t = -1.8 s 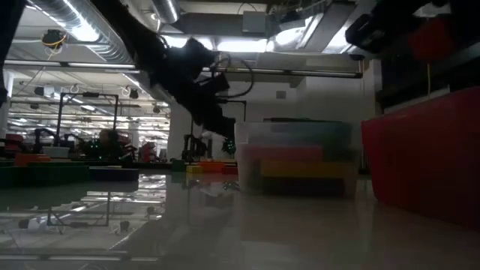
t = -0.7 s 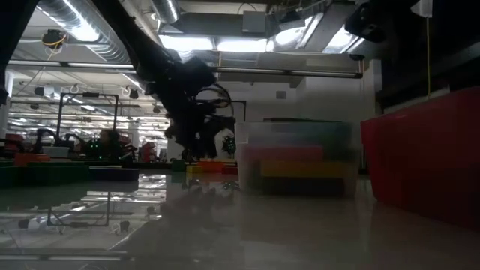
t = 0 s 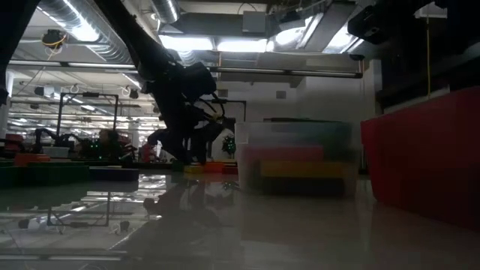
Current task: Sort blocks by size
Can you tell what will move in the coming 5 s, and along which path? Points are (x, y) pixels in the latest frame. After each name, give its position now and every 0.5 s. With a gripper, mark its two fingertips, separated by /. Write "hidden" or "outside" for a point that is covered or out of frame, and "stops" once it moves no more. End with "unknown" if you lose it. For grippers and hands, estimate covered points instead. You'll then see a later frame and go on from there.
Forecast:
flat yellow block: (194, 170) (191, 170) (171, 172) (172, 172) (190, 148) (250, 111) hidden hidden hidden hidden hidden
robot's left gripper: (189, 166)/(203, 166) (185, 168)/(199, 169) (176, 173)/(191, 175) (170, 175)/(178, 178) (195, 156)/(199, 156) (273, 97)/(277, 89) (279, 111)/(286, 101) (234, 82)/(237, 73) (197, 100)/(200, 93) (187, 117)/(190, 110) (190, 114)/(193, 107)
robot's right gripper: (468, 49)/(423, 67) (463, 53)/(417, 68) (446, 59)/(403, 71) (390, 77)/(362, 84) (344, 94)/(330, 98) (318, 103)/(310, 105) (285, 97)/(283, 98) (242, 113)/(244, 112) (235, 146)/(239, 145) (237, 160)/(241, 159) (243, 165)/(247, 164)

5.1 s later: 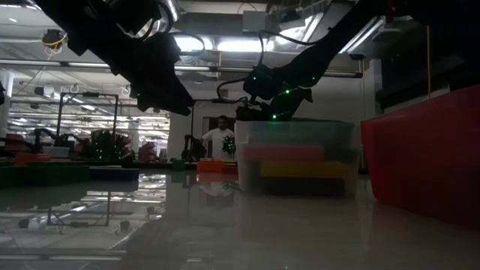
robot's right gripper: (243, 165)/(248, 164) (242, 164)/(246, 163) (244, 165)/(247, 163) (244, 165)/(247, 164) (250, 169)/(252, 168) (255, 175)/(256, 173) (253, 173)/(255, 171) (252, 163)/(254, 162) (250, 162)/(253, 160) (246, 172)/(250, 170) (261, 156)/(262, 156)

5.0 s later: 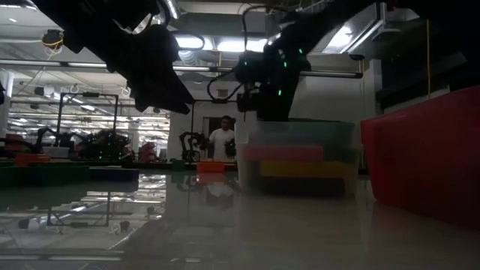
orange rectangular block: (211, 167) (211, 167) (211, 167) (211, 167) (211, 167) (211, 167) (210, 167) (208, 167) (216, 154) (239, 119) (270, 89)
robot's left gripper: (189, 112)/(192, 104) (189, 112)/(192, 105) (189, 112)/(191, 105) (194, 106)/(199, 103) (200, 124)/(206, 123) (216, 148)/(221, 149) (208, 156)/(212, 157) (206, 170)/(209, 171) (208, 169)/(210, 170) (242, 125)/(243, 122) (272, 94)/(272, 90)
robot's right gripper: (261, 156)/(262, 156) (288, 109)/(285, 115) (304, 116)/(296, 121) (304, 119)/(293, 123) (292, 94)/(283, 100) (301, 92)/(294, 98) (300, 101)/(298, 107) (303, 106)/(304, 111) (306, 105)/(306, 111) (305, 78)/(303, 88) (306, 101)/(304, 112)

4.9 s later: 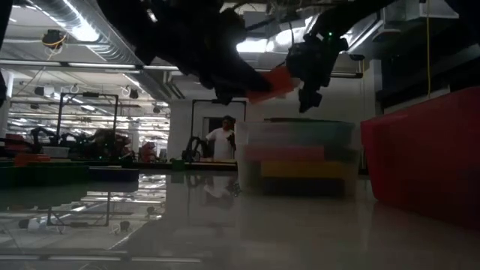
orange rectangular block: (269, 85) (271, 106) (274, 133) stops
small green cube: (179, 166) (179, 166) (179, 166) (179, 166) (185, 166) (185, 166) (185, 166) (185, 166) (183, 166) (193, 163) hidden
robot's left gripper: (270, 96)/(270, 92) (274, 92)/(275, 86) (256, 95)/(261, 91) (180, 145)/(189, 142) (180, 160)/(190, 159) (185, 154)/(195, 152) (181, 152)/(191, 151) (182, 159)/(192, 158) (179, 169)/(188, 169) (193, 165)/(199, 164) (267, 112)/(270, 104)
robot's right gripper: (305, 96)/(303, 108) (306, 103)/(304, 114) (304, 102)/(303, 113) (285, 98)/(282, 108) (281, 100)/(276, 108) (282, 103)/(277, 110) (281, 103)/(277, 110) (281, 103)/(277, 110) (281, 103)/(277, 110) (292, 106)/(287, 114) (303, 108)/(301, 116)

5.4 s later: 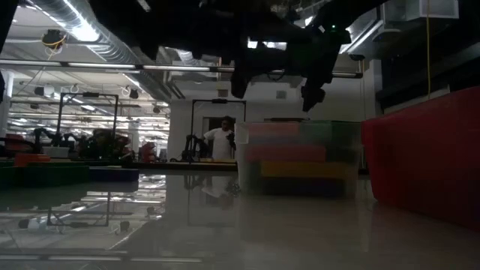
thick yellow block: (114, 170) (114, 170) (114, 170) (114, 170) (114, 170) (114, 170) (114, 169) (128, 164) (163, 155) (232, 99) (270, 102)
robot's left gripper: (307, 58)/(311, 43) (469, 30)/outside (425, 60)/(465, 30) (229, 52)/(238, 48) (160, 72)/(166, 76) (116, 126)/(129, 131) (110, 158)/(125, 161) (110, 173)/(127, 175) (137, 171)/(139, 172) (250, 97)/(252, 95) (274, 89)/(277, 82)
robot's right gripper: (308, 96)/(306, 107) (307, 94)/(308, 105) (301, 93)/(302, 104) (302, 73)/(296, 89) (329, 63)/(319, 78) (332, 85)/(329, 95) (327, 88)/(324, 97) stops

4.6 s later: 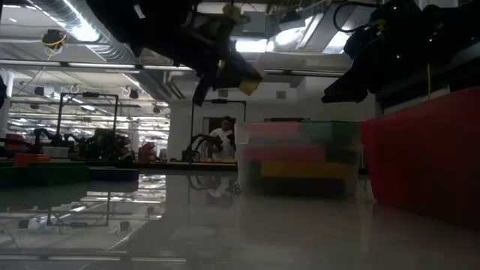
thick yellow block: (251, 81) (275, 107) (279, 131) stops
dark blue block: (114, 175) (114, 175) (114, 175) (114, 175) (114, 175) (114, 175) (114, 175) (129, 173) (182, 141) (240, 102) (265, 100)
robot's left gripper: (259, 84)/(261, 81) (274, 94)/(276, 87) (280, 83)/(283, 75) (268, 104)/(270, 99) (216, 132)/(219, 125) (136, 155)/(129, 154) (115, 167)/(106, 170) (129, 179)/(123, 181) (199, 149)/(201, 148) (262, 84)/(265, 79) (279, 101)/(283, 96)
robot's right gripper: (327, 91)/(324, 98) (326, 90)/(324, 97) (326, 89)/(324, 97) (326, 89)/(324, 97) (326, 90)/(324, 97) (339, 86)/(333, 94) (352, 96)/(345, 105) (355, 110)/(348, 118) (356, 112)/(349, 120) (359, 122)/(353, 130) (359, 122)/(353, 130)

